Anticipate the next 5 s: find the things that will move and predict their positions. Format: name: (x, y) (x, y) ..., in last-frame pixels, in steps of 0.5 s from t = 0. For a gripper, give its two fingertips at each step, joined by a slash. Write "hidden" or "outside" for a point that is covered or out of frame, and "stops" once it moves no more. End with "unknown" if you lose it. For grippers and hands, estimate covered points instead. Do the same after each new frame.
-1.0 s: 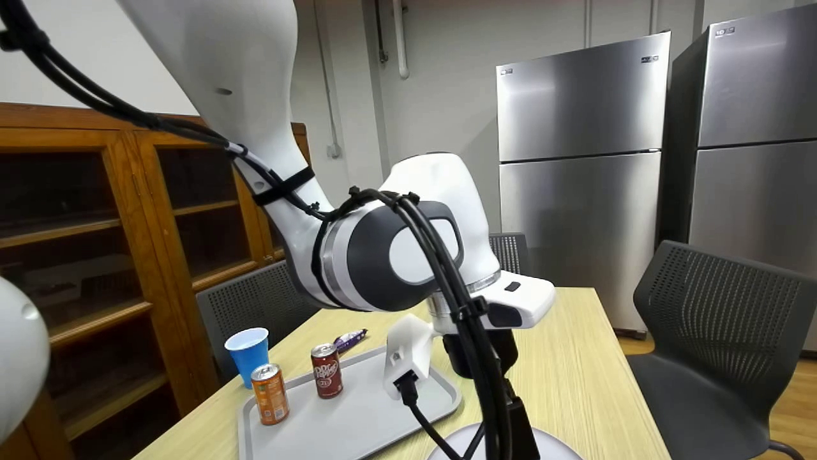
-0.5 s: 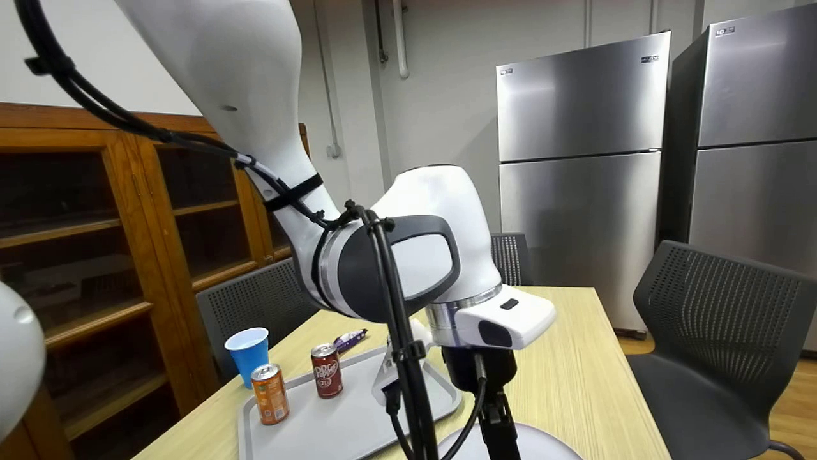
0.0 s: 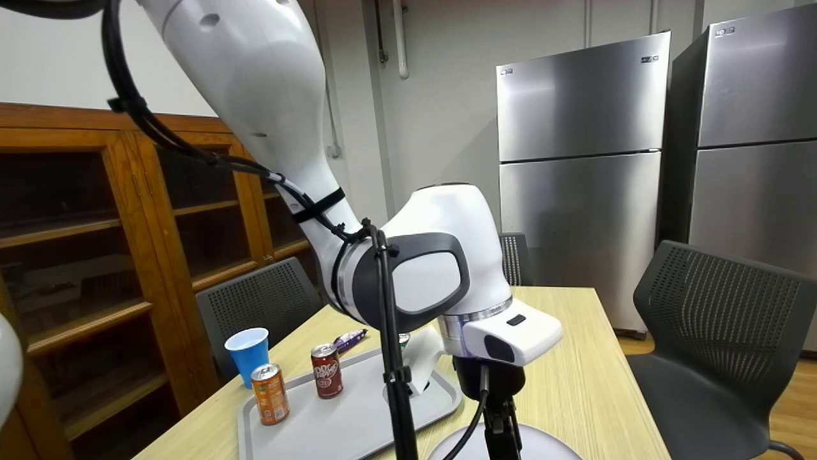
silver Diet Coke can: hidden hidden hidden hidden hidden hidden hidden hidden (447, 390) (397, 376) (369, 375)
gripper: outside/(510, 448) outside outside outside outside outside outside outside/(509, 426) (456, 405)/(451, 378) (406, 386)/(399, 364) (378, 384)/(368, 364)

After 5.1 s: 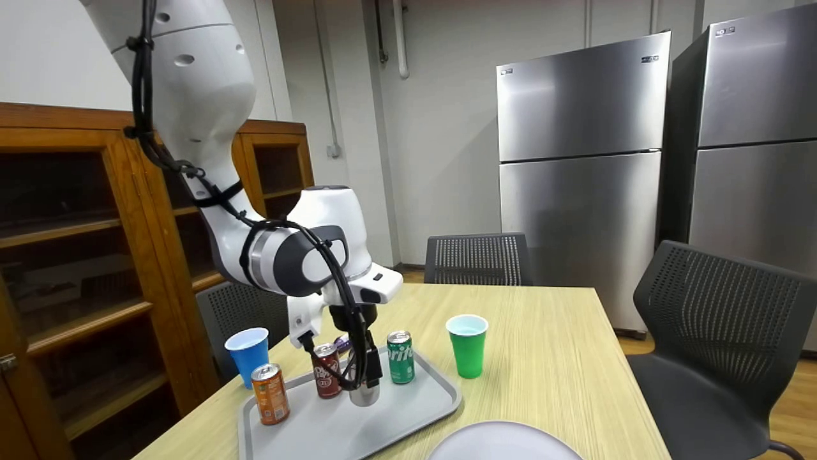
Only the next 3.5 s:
silver Diet Coke can: (363, 376) (362, 385) (361, 394) (360, 402) stops
gripper: (374, 385)/(364, 366) (370, 400)/(358, 381) (373, 408)/(357, 384) (380, 382)/(361, 357) (381, 336)/(359, 313) (364, 305)/(340, 284) (357, 286)/(327, 266) (372, 281)/(338, 264)

